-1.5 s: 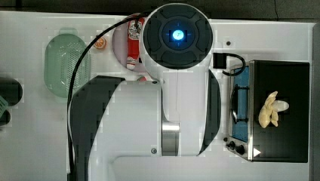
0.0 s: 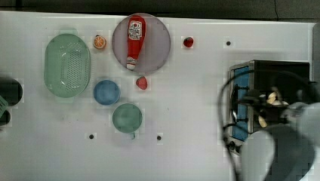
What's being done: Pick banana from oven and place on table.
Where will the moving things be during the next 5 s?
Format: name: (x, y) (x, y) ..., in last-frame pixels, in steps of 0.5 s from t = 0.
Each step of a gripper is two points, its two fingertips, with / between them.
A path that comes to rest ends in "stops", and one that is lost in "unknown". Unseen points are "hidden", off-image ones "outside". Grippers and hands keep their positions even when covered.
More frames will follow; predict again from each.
peeled banana: (271, 110) (271, 110) (271, 110) (268, 106) hidden hidden (195, 104) hidden hidden hidden hidden
gripper: (264, 131)/(247, 103) (296, 129)/(276, 107) (288, 133)/(271, 113) (276, 117)/(264, 105) (280, 113)/(273, 106) (294, 118)/(284, 110) (242, 103)/(230, 93) (170, 97)/(160, 89) (175, 115)/(169, 108) (179, 118)/(168, 106) (180, 112)/(164, 94)

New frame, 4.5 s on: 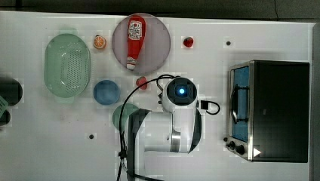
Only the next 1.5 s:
gripper: (179, 118)/(168, 106) (180, 113)/(164, 95) (190, 119)/(166, 92) (210, 137)/(181, 102)

